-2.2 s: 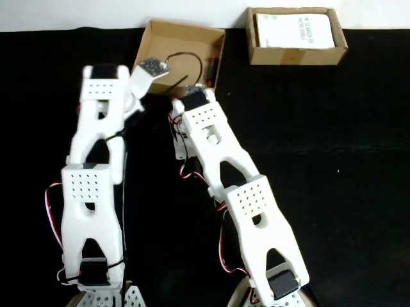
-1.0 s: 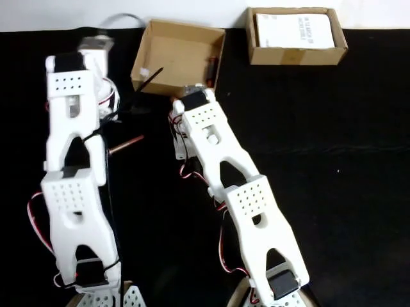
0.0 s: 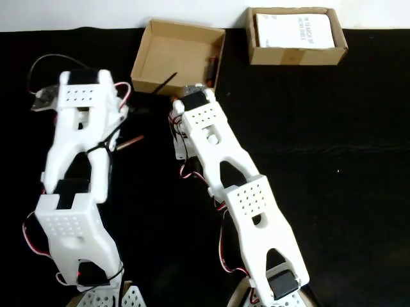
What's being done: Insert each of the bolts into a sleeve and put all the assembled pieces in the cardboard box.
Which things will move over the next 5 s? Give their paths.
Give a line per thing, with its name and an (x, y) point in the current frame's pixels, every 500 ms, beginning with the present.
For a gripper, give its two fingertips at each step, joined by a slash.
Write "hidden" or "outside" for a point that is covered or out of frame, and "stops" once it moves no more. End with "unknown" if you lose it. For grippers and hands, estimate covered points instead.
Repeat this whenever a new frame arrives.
copper bolt: (124, 145) (122, 139) (121, 134) (121, 134) (116, 122) (110, 107) (47, 88) (109, 86) (183, 78) (198, 86) (201, 90)
black sleeve: hidden hidden hidden hidden hidden hidden hidden (187, 153) (184, 150) (195, 148) hidden
left gripper: (101, 150)/(110, 129) (105, 150)/(110, 132) (106, 143)/(108, 130) (107, 141)/(107, 132) (105, 121)/(110, 117) (102, 97)/(113, 97) (37, 91)/(56, 90) (97, 87)/(117, 91) (176, 75)/(193, 82) (191, 86)/(206, 90) (194, 88)/(210, 93)
right gripper: (192, 146)/(201, 143) (192, 146)/(201, 143) (192, 146)/(201, 143) (192, 146)/(201, 143) (193, 142)/(203, 138) (195, 136)/(206, 132) (206, 160)/(217, 155) (182, 157)/(193, 150) (179, 155)/(190, 146) (190, 152)/(202, 144) (190, 152)/(202, 143)

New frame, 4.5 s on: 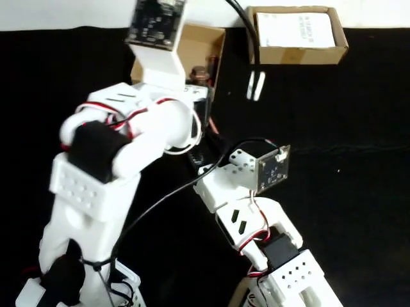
copper bolt: (198, 86) (201, 90) (204, 92) (207, 103) hidden hidden (212, 110) (202, 107) (203, 110) (203, 113) (204, 118)
left gripper: (191, 86)/(206, 90) (194, 88)/(210, 93) (197, 91)/(213, 97) (199, 102)/(214, 108) (196, 109)/(210, 116) (195, 112)/(209, 120) (206, 108)/(220, 115) (196, 105)/(210, 111) (196, 108)/(211, 114) (197, 111)/(212, 118) (198, 116)/(213, 123)

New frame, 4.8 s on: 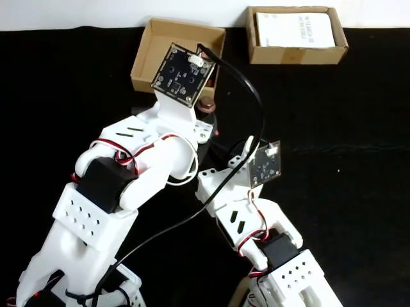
copper bolt: (204, 115) (204, 122) (204, 130) (203, 114) (202, 83) (201, 52) (193, 56) hidden (201, 68) stops
black sleeve: hidden hidden hidden hidden hidden (201, 52) (193, 55) hidden (201, 67) stops
left gripper: (198, 113)/(213, 120) (197, 119)/(213, 127) (196, 125)/(214, 135) (160, 127)/(179, 133) (101, 125)/(121, 126) (42, 123)/(63, 120) (54, 151)/(71, 147) (67, 167)/(83, 164) (75, 174)/(90, 172) (77, 173)/(91, 171) (78, 172)/(92, 170)
right gripper: (191, 154)/(202, 146) (192, 153)/(204, 145) (193, 153)/(205, 144) (193, 129)/(205, 122) (193, 90)/(206, 86) (193, 51)/(207, 51) (186, 48)/(202, 51) (183, 71)/(203, 72) (181, 121)/(199, 108) (180, 127)/(198, 114) (180, 133)/(196, 119)

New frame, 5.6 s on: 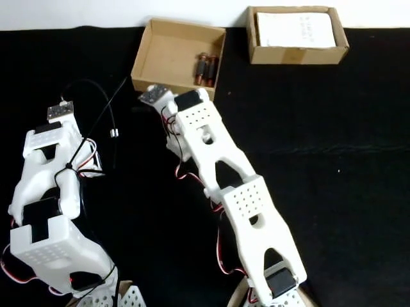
copper bolt: hidden hidden hidden hidden hidden (179, 138) (179, 138) (179, 138) (178, 138) (175, 118) (150, 76)
left gripper: (79, 171)/(93, 169) (79, 171)/(93, 169) (78, 172)/(92, 170) (76, 172)/(91, 170) (70, 166)/(90, 164) (130, 135)/(152, 136) (160, 130)/(181, 124) (165, 132)/(181, 121) (167, 129)/(178, 123) (166, 107)/(176, 105) (141, 70)/(156, 71)
right gripper: (181, 136)/(193, 125) (177, 140)/(186, 132) (156, 161)/(165, 153) (157, 161)/(165, 153) (171, 148)/(180, 141) (226, 121)/(236, 117) (241, 121)/(252, 119) (241, 126)/(251, 123) (240, 127)/(250, 124) (235, 140)/(246, 137) (221, 171)/(234, 165)

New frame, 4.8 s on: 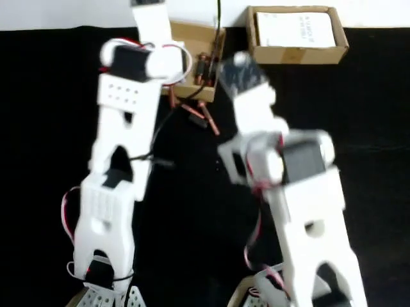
copper bolt: (171, 88) (118, 59) (159, 113) (187, 131) (199, 129) (199, 134) (193, 141) (188, 155) (199, 164) (214, 119) (203, 58)
black sleeve: hidden (215, 184) (205, 166) (199, 161) (195, 164) (194, 166) hidden hidden (199, 166) (214, 120) (203, 59)
left gripper: (164, 77)/(175, 77) (108, 60)/(127, 61) (149, 113)/(168, 116) (178, 130)/(195, 134) (192, 127)/(207, 132) (191, 132)/(207, 137) (185, 140)/(201, 145) (179, 153)/(196, 160) (147, 162)/(176, 174) (66, 140)/(94, 138) (51, 176)/(75, 174)
right gripper: (229, 160)/(242, 155) (209, 189)/(221, 180) (199, 171)/(211, 162) (193, 166)/(205, 157) (190, 169)/(202, 160) (188, 170)/(200, 162) (187, 171)/(199, 163) (186, 172)/(198, 164) (193, 169)/(206, 161) (207, 122)/(221, 116) (196, 58)/(210, 56)

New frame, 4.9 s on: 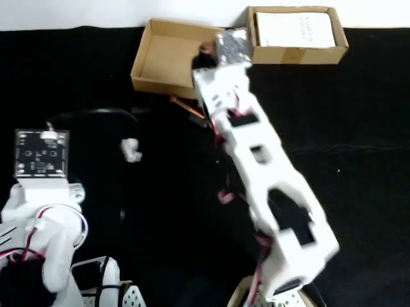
copper bolt: (206, 59) (194, 55) (186, 63) (189, 62) stops
black sleeve: (206, 59) (194, 55) (186, 63) (189, 63) stops
left gripper: (50, 175)/(74, 174) (53, 178)/(76, 177) (54, 152)/(76, 149) (68, 152)/(88, 148) (72, 152)/(92, 148) (74, 152)/(94, 147) stops
right gripper: (198, 59)/(213, 57) (188, 56)/(201, 54) (185, 42)/(204, 50) (187, 107)/(205, 98) (187, 123)/(205, 109) (187, 126)/(204, 112) (186, 129)/(204, 115) (185, 126)/(202, 111) (187, 125)/(202, 111) (193, 128)/(206, 114) (196, 129)/(209, 116)

